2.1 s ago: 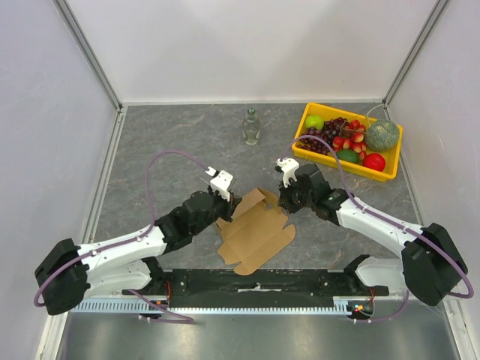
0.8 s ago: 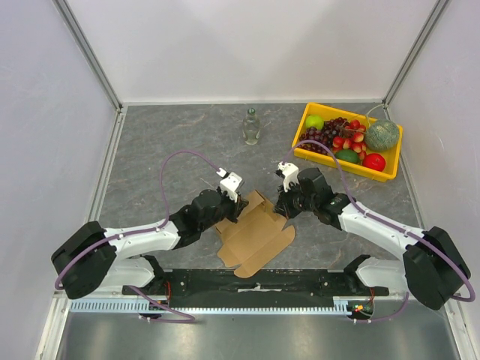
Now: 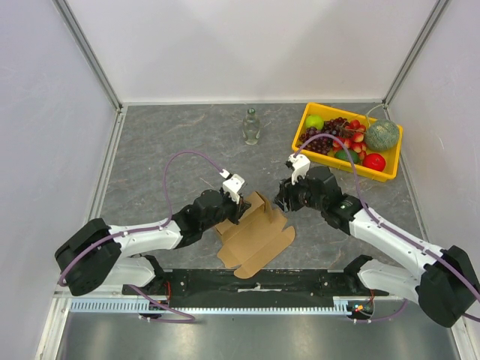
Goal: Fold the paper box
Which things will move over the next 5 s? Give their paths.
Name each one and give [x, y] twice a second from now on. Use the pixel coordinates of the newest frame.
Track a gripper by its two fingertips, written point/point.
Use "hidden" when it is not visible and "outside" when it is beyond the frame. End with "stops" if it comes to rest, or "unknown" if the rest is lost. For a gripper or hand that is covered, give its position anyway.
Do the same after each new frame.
robot's left gripper: [250, 204]/[250, 204] [250, 204]/[250, 204] [250, 201]/[250, 201] [241, 193]/[241, 193] [236, 192]/[239, 193] [243, 192]/[245, 193] [247, 195]/[249, 196] [250, 197]/[251, 198] [253, 197]/[253, 198] stops
robot's right gripper: [273, 199]/[283, 194] [275, 199]/[286, 193] [270, 206]/[279, 199] [269, 207]/[276, 200] [267, 208]/[275, 202] [266, 210]/[273, 203] [263, 213]/[269, 206] [263, 214]/[269, 207] [259, 209]/[264, 202] stops

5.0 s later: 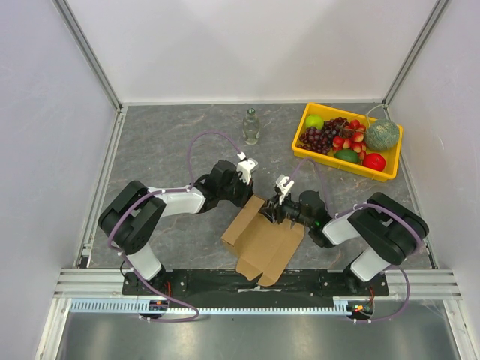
robot's left gripper: [255, 200]/[256, 200] [255, 200]/[256, 201] [255, 202]/[255, 203] [255, 203]/[255, 203] [255, 203]/[255, 203] [247, 196]/[247, 196] [227, 180]/[245, 189] [244, 208]/[263, 227] [246, 210]/[258, 225] [245, 213]/[248, 217] [229, 205]/[231, 206]
robot's right gripper: [257, 209]/[261, 204] [257, 206]/[260, 203] [257, 203]/[260, 201] [258, 202]/[258, 201] [255, 204]/[260, 199] [262, 210]/[270, 202] [283, 210]/[293, 207] [299, 208]/[311, 208] [304, 210]/[317, 211] [305, 210]/[318, 211] [309, 211]/[322, 212]

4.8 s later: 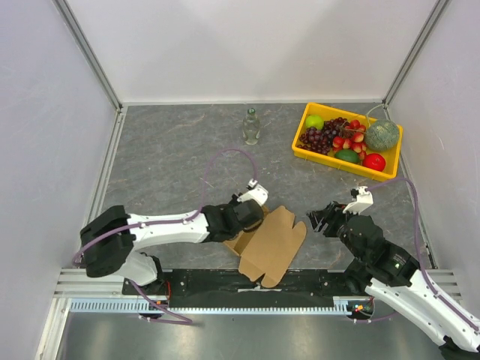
brown cardboard box: [265, 241] [265, 223] [266, 218] [268, 219] [268, 219] [263, 213] [261, 211] [257, 209] [254, 209] [248, 209] [243, 210]
robot's left gripper: [233, 209]/[234, 211] [235, 199]/[236, 200] [237, 202]/[244, 205] [237, 200]/[247, 204] [234, 195]/[245, 198] [227, 192]/[241, 195] [219, 193]/[235, 196] [212, 192]/[228, 195] [213, 193]/[225, 195] [207, 190]/[221, 192] [210, 182]/[224, 184]
robot's right gripper: [307, 212]/[320, 213] [313, 210]/[326, 212] [316, 206]/[331, 209] [315, 201]/[333, 203] [308, 186]/[329, 188] [304, 182]/[324, 184] [299, 183]/[318, 184] [308, 179]/[327, 182] [310, 173]/[330, 174] [306, 174]/[326, 174] [305, 175]/[324, 174]

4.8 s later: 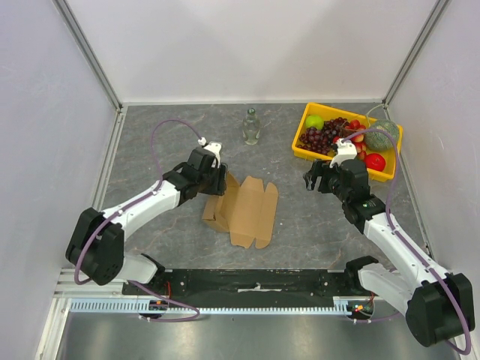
brown cardboard box: [242, 210] [243, 210] [244, 211] [244, 211] [244, 211] [247, 214] [256, 224] [260, 223] [262, 222] stops
robot's left gripper: [210, 184]/[224, 187] [214, 177]/[230, 182] [219, 186]/[234, 195] [217, 187]/[232, 195] [220, 192]/[228, 197] [220, 194]/[223, 196] [222, 206]/[223, 207] [229, 207]/[230, 208] stops
robot's right gripper: [305, 175]/[324, 174] [305, 175]/[325, 174] [322, 174]/[345, 173] [331, 176]/[353, 176] [334, 172]/[358, 174] stops

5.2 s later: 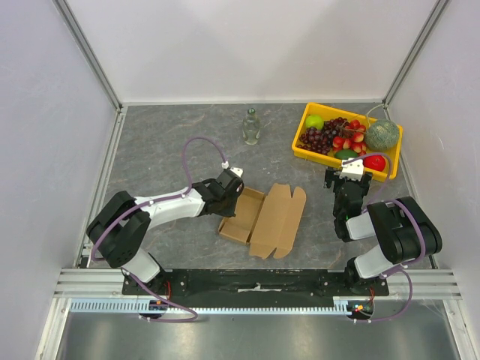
brown cardboard box: [263, 220] [263, 218] [265, 218] [267, 222] [263, 223] [265, 224] [265, 224] [269, 228] [270, 227] [271, 225] [273, 219]
robot's left gripper: [231, 212]/[231, 212] [232, 212]/[232, 213] [231, 208]/[238, 210] [228, 204]/[240, 207] [232, 188]/[247, 192] [241, 194]/[258, 205] [234, 203]/[242, 211] [235, 206]/[239, 209] [237, 208]/[240, 210] [235, 207]/[238, 208] [238, 204]/[241, 205]

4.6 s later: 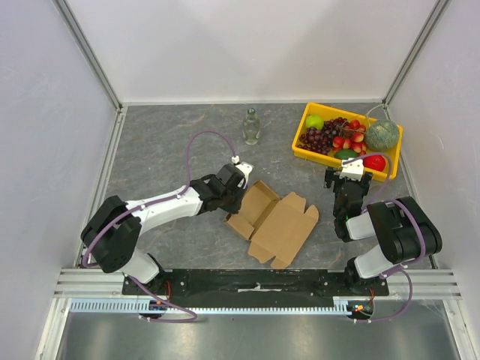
brown cardboard box: [271, 224] [273, 218] [269, 213] stops
robot's left gripper: [236, 205]/[239, 207] [236, 204]/[239, 206] [233, 206]/[238, 208] [234, 205]/[242, 207] [233, 191]/[253, 195] [233, 170]/[256, 172] [233, 161]/[257, 162] [234, 155]/[258, 159] [245, 164]/[268, 172] [247, 172]/[270, 186] [246, 175]/[266, 190]
robot's right gripper: [335, 170]/[360, 173] [335, 170]/[360, 173] [335, 170]/[360, 173] [335, 170]/[360, 173] [337, 170]/[361, 173] [364, 124]/[386, 141] [408, 109]/[428, 131] [403, 113]/[419, 135] [394, 120]/[411, 140] [390, 126]/[406, 145] [387, 127]/[403, 146]

